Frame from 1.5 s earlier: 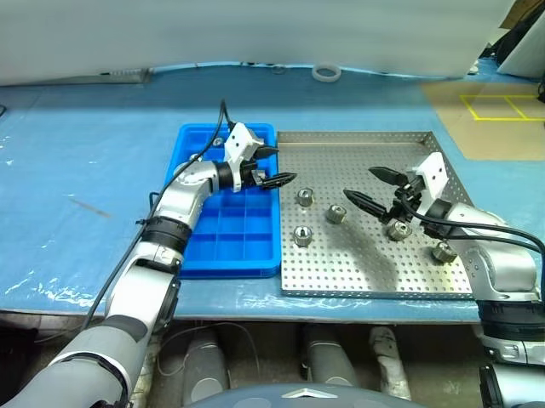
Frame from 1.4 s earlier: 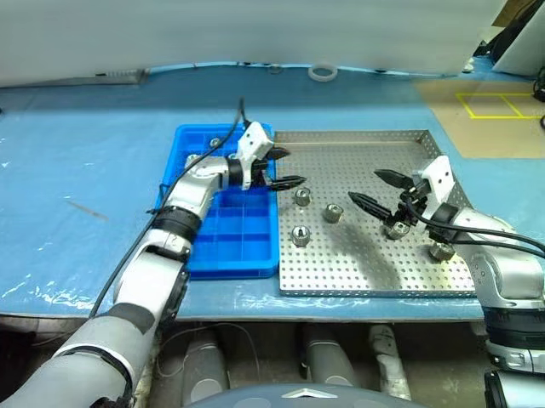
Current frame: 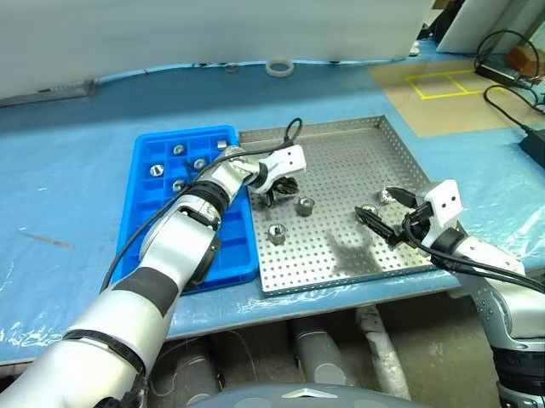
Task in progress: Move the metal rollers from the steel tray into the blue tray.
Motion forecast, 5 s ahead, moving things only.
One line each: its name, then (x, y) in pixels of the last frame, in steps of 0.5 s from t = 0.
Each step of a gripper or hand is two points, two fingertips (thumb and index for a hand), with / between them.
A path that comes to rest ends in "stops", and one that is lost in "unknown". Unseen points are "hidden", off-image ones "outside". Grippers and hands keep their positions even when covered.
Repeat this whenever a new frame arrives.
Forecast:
metal roller: (267, 198) (269, 197) (273, 196) (275, 191) (279, 183) (263, 153) (222, 141) (199, 181) (201, 197) (202, 196) hidden
metal roller: (277, 234) (278, 234) (280, 234) (280, 234) (280, 234) (294, 236) (313, 238) (317, 240) (316, 240) (312, 238) (305, 236)
metal roller: (305, 207) (306, 207) (306, 207) (307, 207) (307, 207) (322, 211) (344, 217) (349, 219) (348, 219) (343, 217) (334, 214)
metal roller: (367, 213) (369, 213) (371, 213) (371, 213) (371, 213) hidden (402, 235) hidden hidden (407, 236) (398, 230)
metal roller: (387, 196) (389, 195) (392, 195) hidden hidden hidden hidden (448, 226) (448, 226) hidden hidden
metal roller: hidden hidden hidden hidden hidden hidden hidden (466, 268) (465, 267) hidden (443, 252)
left gripper: (297, 189)/(271, 204) (294, 187)/(273, 199) (289, 193)/(274, 196) (283, 188)/(270, 194) (285, 178)/(274, 187) (261, 147)/(266, 157) (213, 134)/(232, 142) (190, 175)/(211, 178) (201, 176)/(229, 173) (271, 157)/(285, 182) (321, 200)/(315, 233)
right gripper: (386, 189)/(355, 207) (378, 189)/(348, 207) (370, 191)/(341, 210) (365, 189)/(337, 207) (361, 182)/(334, 200) (333, 161)/(309, 178) (306, 146)/(285, 165) (294, 151)/(275, 171) (300, 151)/(281, 171) (340, 161)/(318, 179) (364, 179)/(340, 197)

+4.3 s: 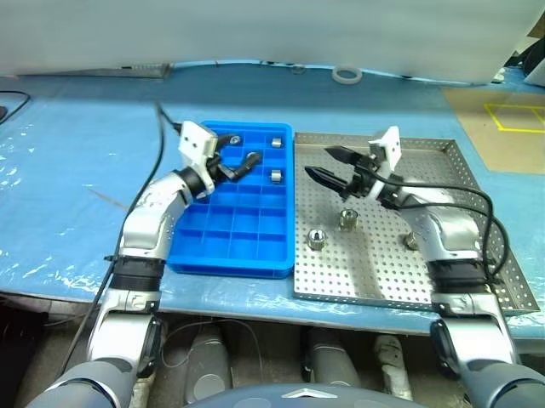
metal roller: (202, 196) hidden (185, 198) (183, 198) (184, 198) hidden (211, 190) (208, 190) hidden hidden hidden
metal roller: (316, 240) (305, 236) (304, 235) (303, 235) (334, 193) (266, 147) (207, 200) (190, 227) (189, 234) (173, 246) (153, 260)
metal roller: (348, 219) (335, 214) (334, 213) hidden (334, 213) (342, 216) (356, 221) (355, 222) (351, 220) (334, 215) (313, 210)
metal roller: (413, 241) (399, 230) (397, 229) (396, 229) (399, 229) (407, 236) hidden hidden (415, 242) (397, 232) (376, 219)
metal roller: hidden (444, 252) (442, 252) (441, 251) (442, 251) hidden (477, 276) (473, 274) hidden hidden hidden
left gripper: (236, 136)/(260, 156) (324, 189)/(323, 223) (318, 218)/(304, 249) (314, 230)/(301, 251) (341, 186)/(339, 202) (264, 136)/(278, 147) (206, 187)/(222, 199) (191, 214)/(208, 225) (231, 185)/(250, 204) (263, 186)/(276, 205) (290, 196)/(296, 213)
right gripper: (324, 149)/(304, 167) (363, 179)/(339, 197) (367, 178)/(341, 196) (366, 178)/(341, 196) (364, 157)/(332, 171) (329, 146)/(307, 163) (287, 150)/(274, 171) (278, 153)/(267, 177) (316, 151)/(299, 172) (354, 162)/(331, 180) (390, 177)/(360, 193)

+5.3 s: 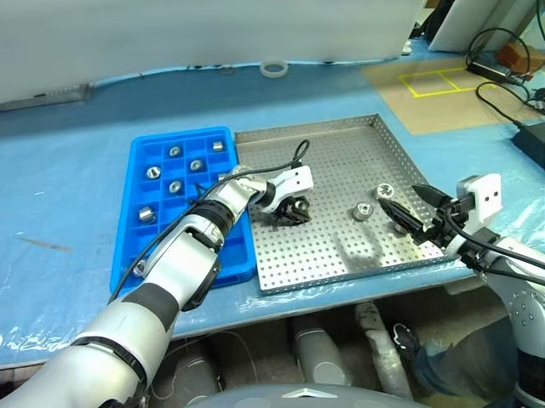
metal roller: (146, 214) (156, 208) (204, 191) hidden hidden hidden hidden hidden hidden (202, 189) (208, 187)
metal roller: (141, 268) hidden (201, 233) (196, 234) (191, 235) hidden hidden hidden hidden (190, 236) (195, 234)
metal roller: (301, 207) (278, 164) (225, 187) (219, 205) (226, 218) hidden hidden (208, 218) (210, 218) (222, 215) (227, 213)
metal roller: (363, 211) (373, 216) hidden hidden (415, 242) (395, 228) (378, 216) (364, 202) (310, 179) (263, 173) (257, 190)
metal roller: (384, 192) hidden (464, 236) hidden hidden hidden hidden hidden hidden (450, 225) (456, 228)
metal roller: (402, 226) (414, 233) (467, 269) hidden hidden (438, 250) (435, 247) (440, 252) hidden (464, 270) (470, 274)
left gripper: (307, 201)/(308, 218) (282, 156)/(293, 169) (225, 176)/(242, 187) (225, 173)/(247, 188) (239, 159)/(267, 180) (294, 168)/(312, 196) (291, 167)/(309, 195) (272, 157)/(292, 184) (236, 151)/(260, 176) (193, 166)/(223, 186) (199, 170)/(227, 192)
right gripper: (411, 185)/(378, 200) (337, 158)/(316, 176) (284, 161)/(273, 183) (291, 161)/(280, 183) (312, 158)/(297, 179) (379, 181)/(352, 194) (387, 195)/(362, 203) (361, 191)/(346, 198) (301, 172)/(291, 181) (252, 165)/(244, 177) (261, 170)/(251, 187)
human hand: outside outside outside outside outside outside (419, 137)/(404, 136) (426, 140)/(417, 139) (481, 171)/(473, 165) (542, 201)/(538, 190) outside

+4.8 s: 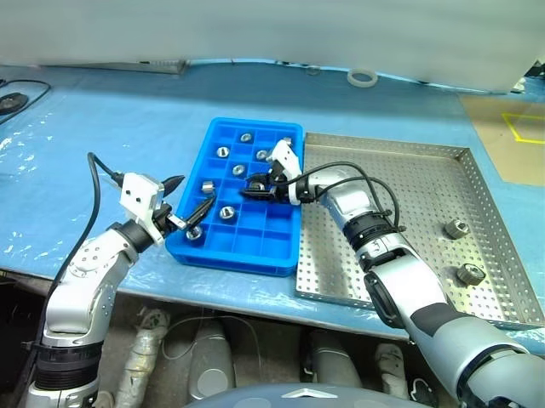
metal roller: (208, 187) (208, 187) hidden (164, 204) (162, 205) (161, 204) hidden (194, 191) (206, 187) (209, 186) (211, 185)
metal roller: (194, 233) (195, 235) hidden hidden hidden hidden (174, 247) (185, 241) (194, 236) (197, 235) (199, 233)
metal roller: (227, 213) (227, 212) hidden hidden hidden hidden (204, 220) (215, 217) (225, 213) (228, 212) (230, 212)
metal roller: (256, 186) (259, 195) hidden hidden hidden (304, 173) (341, 217) (353, 221) hidden hidden hidden
metal roller: (456, 229) (456, 228) hidden (403, 197) (399, 195) (379, 188) (324, 168) (268, 166) (229, 178) (250, 183) (253, 194)
metal roller: (470, 275) (469, 274) (442, 251) (424, 238) (419, 234) (419, 234) hidden (457, 263) (469, 274) (473, 276) (473, 276)
left gripper: (185, 177)/(215, 197) (221, 161)/(246, 185) (275, 160)/(294, 187) (299, 165)/(316, 194) (299, 168)/(315, 198) (288, 167)/(306, 195) (233, 150)/(255, 173) (201, 153)/(228, 174) (175, 167)/(208, 186) (175, 168)/(206, 187) (193, 165)/(219, 185)
right gripper: (246, 178)/(239, 192) (284, 158)/(267, 179) (374, 167)/(345, 180) (426, 170)/(398, 177) (414, 185)/(396, 188) (384, 180)/(378, 187) (330, 161)/(324, 167) (273, 157)/(267, 163) (233, 168)/(228, 177) (252, 174)/(248, 182) (263, 173)/(251, 192)
human hand: outside outside (296, 105)/(289, 110) (233, 166)/(216, 165) (216, 186)/(200, 183) (313, 179)/(295, 172) (337, 137)/(313, 145) outside outside outside outside

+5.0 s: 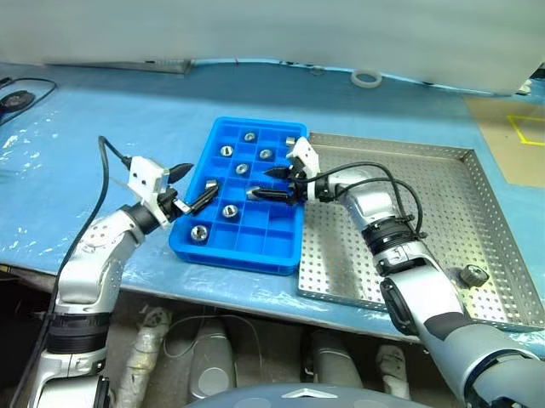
metal roller: (211, 185) hidden hidden hidden (208, 186) hidden (181, 196) (160, 205) (154, 207) hidden (220, 184)
metal roller: (199, 233) (185, 240) (177, 244) (175, 245) (192, 236) (194, 235) hidden (156, 258) (150, 260) (178, 245) (207, 230)
metal roller: (230, 212) (215, 215) (207, 217) (205, 218) (224, 213) (226, 214) (208, 222) (186, 226) hidden (210, 220) (238, 212)
metal roller: hidden (351, 217) (342, 213) (302, 171) (253, 223) (244, 238) (227, 245) hidden (206, 250) (232, 243) (257, 237)
metal roller: (253, 194) (240, 196) (232, 194) (229, 196) (248, 194) (250, 195) hidden hidden hidden (233, 197) (263, 192)
metal roller: (473, 276) hidden hidden hidden (469, 273) hidden (442, 250) (417, 232) (404, 205) (301, 155) (280, 193)
left gripper: (193, 165)/(219, 185) (232, 156)/(254, 178) (248, 157)/(267, 180) (226, 162)/(247, 187) (194, 175)/(221, 195) (221, 168)/(245, 190) (284, 165)/(301, 191) (313, 173)/(330, 201) (297, 167)/(313, 195) (225, 166)/(248, 191) (192, 172)/(221, 192)
right gripper: (263, 173)/(251, 192) (329, 163)/(313, 178) (345, 207)/(332, 224) (305, 164)/(293, 175) (254, 214)/(250, 232) (282, 202)/(274, 225) (365, 181)/(343, 201) (428, 212)/(402, 212) (404, 199)/(388, 202) (302, 148)/(291, 159) (278, 185)/(272, 200)

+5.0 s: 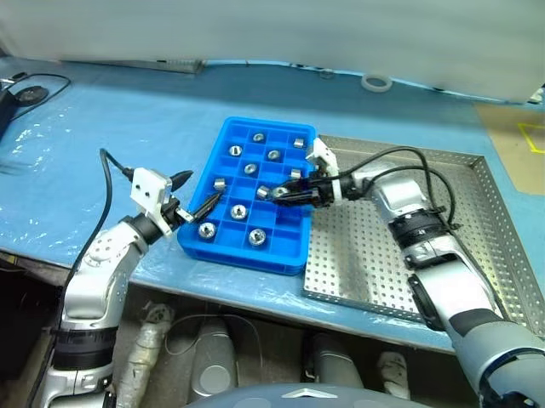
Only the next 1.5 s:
metal roller: (207, 230) (203, 232) (195, 236) (186, 241)
metal roller: (238, 212) (235, 212) (227, 215) (217, 218)
metal roller: (257, 237) (256, 238) (249, 240) (241, 241)
metal roller: (263, 192) (260, 193) (250, 194) (239, 195)
metal roller: (280, 193) (283, 214) (277, 223) (264, 220)
left gripper: (192, 172)/(221, 192) (207, 169)/(233, 191) (226, 163)/(250, 186) (244, 159)/(267, 183)
right gripper: (278, 185)/(272, 200) (280, 187)/(275, 209) (308, 169)/(296, 189) (338, 152)/(320, 167)

